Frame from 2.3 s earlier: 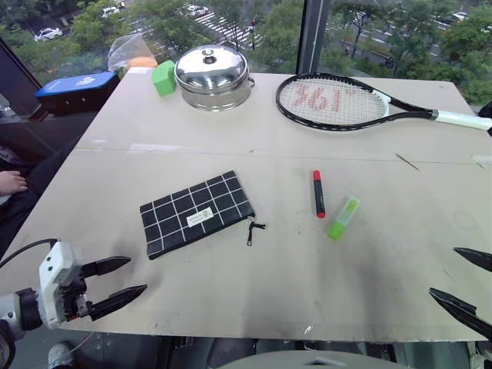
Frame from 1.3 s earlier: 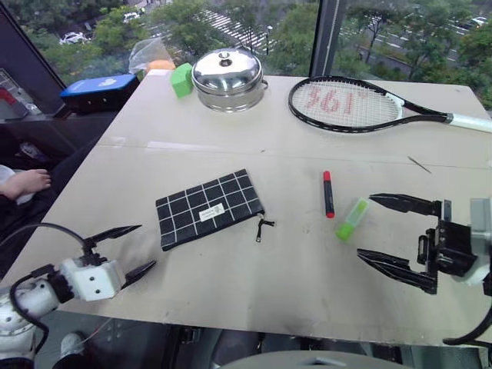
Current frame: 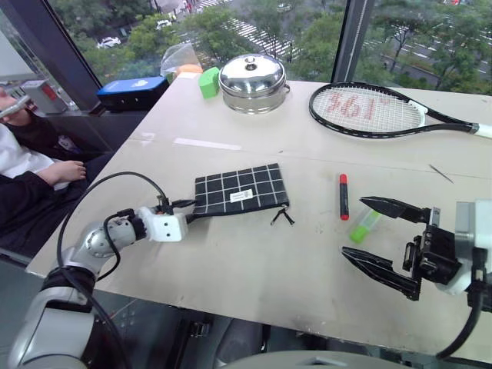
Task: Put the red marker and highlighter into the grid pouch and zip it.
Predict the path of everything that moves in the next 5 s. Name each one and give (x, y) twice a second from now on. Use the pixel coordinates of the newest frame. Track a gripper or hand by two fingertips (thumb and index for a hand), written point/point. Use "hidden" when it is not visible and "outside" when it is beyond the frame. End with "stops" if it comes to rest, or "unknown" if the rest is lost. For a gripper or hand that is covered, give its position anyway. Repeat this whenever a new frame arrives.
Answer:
black grid-pattern zipper pouch: (241, 190) (263, 181) (275, 177) (275, 176) (275, 174) (281, 173) (286, 174) (287, 173) (286, 168) (289, 169) (290, 170)
red and black marker: (344, 197) (343, 198) (344, 199) (342, 198) (336, 195) (329, 194) stops
green highlighter: (366, 224) (366, 226) (367, 226) (366, 224) (360, 221) (353, 219) stops
left gripper: (198, 201)/(199, 215) (223, 181)/(225, 201) (242, 176)/(243, 196) (252, 181)/(253, 194) (257, 186)/(257, 190) (261, 188)/(261, 191) (264, 188)/(264, 191) (266, 187)/(266, 190) (271, 184)/(271, 187) (275, 174)/(275, 177) (277, 169)/(277, 172)
right gripper: (359, 199)/(341, 248) (364, 207)/(343, 255) (368, 218)/(346, 268) (372, 222)/(351, 273) (364, 207)/(339, 246) (335, 183)/(311, 201) (322, 179)/(311, 186) (321, 181)/(316, 184) (308, 179)/(305, 182) (314, 180)/(311, 183) (314, 179)/(311, 183)
human hand: (81, 162)/(85, 168) (75, 157)/(79, 163) (73, 154)/(77, 160) (71, 156)/(75, 161) (63, 161)/(66, 167) (47, 166)/(51, 172) (45, 168)/(49, 173) stops

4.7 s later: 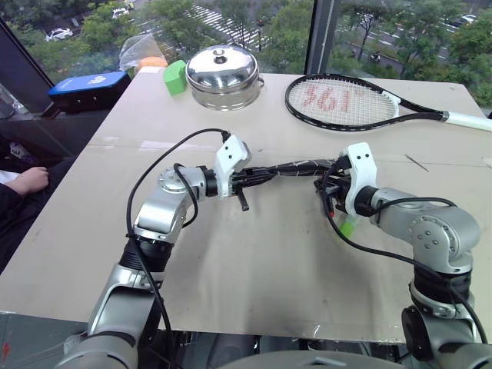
black grid-pattern zipper pouch: (290, 169) (291, 171) (294, 167) (294, 184) (301, 186) (300, 185) (299, 184) (298, 183) (306, 176) (314, 171) (317, 171)
left gripper: (277, 171)/(277, 174) (278, 168)/(278, 171) (280, 167)/(280, 170) (278, 198)/(278, 201) (282, 197)/(282, 200) (284, 198)/(284, 201) (284, 199)/(284, 203) (284, 201)/(284, 204) (291, 193)/(291, 196) (295, 190)/(295, 193) (298, 186)/(298, 189)
right gripper: (317, 180)/(314, 183) (311, 179)/(309, 182) (301, 174)/(299, 178) (316, 192)/(314, 195) (320, 199)/(318, 203) (318, 196)/(316, 199) (321, 192)/(318, 195) (323, 188)/(321, 191) (321, 183)/(318, 186) (320, 183)/(317, 186) (307, 183)/(304, 186)

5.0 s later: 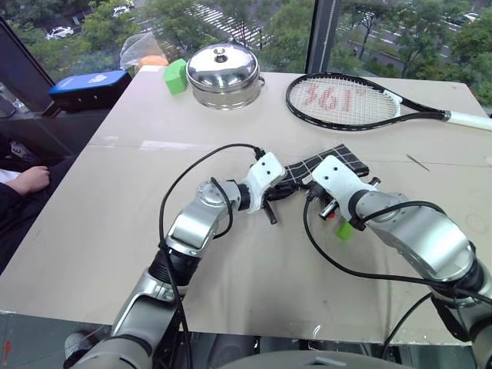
black grid-pattern zipper pouch: (317, 171) (319, 171) (317, 169) (316, 174) (314, 178) (319, 178) (308, 173) (300, 167) (294, 160) (295, 163) (298, 167)
red and black marker: (327, 194) hidden hidden hidden (325, 194) (323, 194) (319, 193) (320, 193) (320, 192) (320, 183) (327, 171)
left gripper: (298, 186)/(298, 189) (298, 185)/(298, 188) (299, 183)/(299, 186) (301, 186)/(301, 189) (303, 189)/(303, 192) (302, 188)/(302, 191) (297, 186)/(297, 189) (289, 178)/(289, 181) (279, 166)/(279, 169) (280, 168)/(280, 171) (283, 174)/(283, 177)
right gripper: (307, 183)/(304, 186) (293, 183)/(291, 186) (284, 182)/(281, 185) (295, 184)/(293, 187) (306, 185)/(304, 189) (306, 185)/(303, 188) (297, 188)/(295, 191) (306, 189)/(301, 194) (320, 194)/(309, 200) (321, 183)/(316, 188) (323, 168)/(320, 174)

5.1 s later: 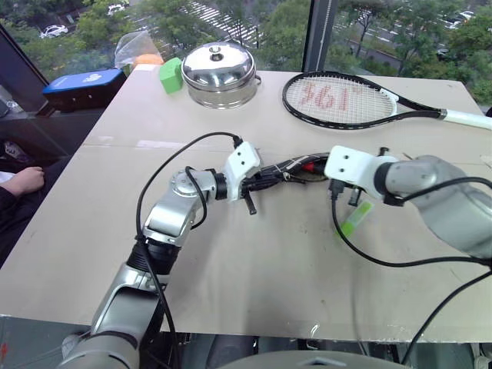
black grid-pattern zipper pouch: (298, 168) (296, 168) (293, 168) (289, 168) (289, 167) (290, 167) (290, 169) (289, 169) (290, 171) (296, 176) (300, 182)
red and black marker: (328, 168) (311, 166) hidden hidden hidden hidden hidden hidden hidden hidden hidden
green highlighter: (356, 219) (359, 222) (354, 219) (350, 218) (350, 218) (349, 218) (348, 219) (352, 220) (352, 216) (338, 192) hidden
left gripper: (284, 175)/(284, 178) (285, 181)/(285, 184) (278, 177)/(278, 180) (274, 181)/(274, 184) (275, 181)/(275, 184) (276, 181)/(276, 184) (276, 183)/(276, 186) (274, 183)/(274, 186) (276, 184)/(276, 187) (286, 188)/(286, 191) (294, 194)/(294, 197)
right gripper: (323, 165)/(321, 171) (339, 170)/(329, 187) (367, 210)/(354, 205) (366, 215)/(354, 209) (359, 207)/(351, 202) (353, 161)/(350, 165) (345, 210)/(338, 214) (356, 216)/(336, 222) (354, 215)/(347, 221) (335, 188)/(330, 195) (317, 180)/(310, 195)

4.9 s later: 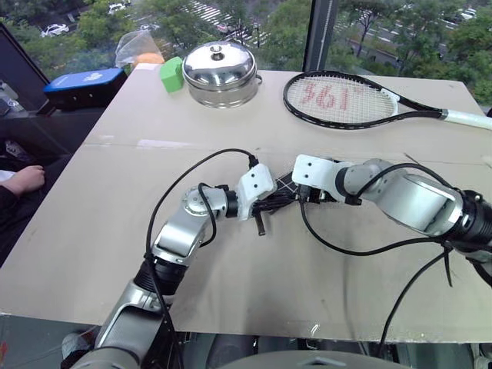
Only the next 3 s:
black grid-pattern zipper pouch: (300, 183) (300, 177) (300, 175) (301, 175) stops
left gripper: (295, 196)/(295, 199) (288, 187)/(288, 190) (288, 184)/(288, 187) (288, 184)/(288, 187) (286, 184)/(286, 187) stops
right gripper: (314, 182)/(311, 193) (329, 169)/(309, 201) (312, 178)/(292, 201) (302, 180)/(286, 197) (288, 185)/(280, 192) (304, 184)/(301, 187) (334, 178)/(332, 182)

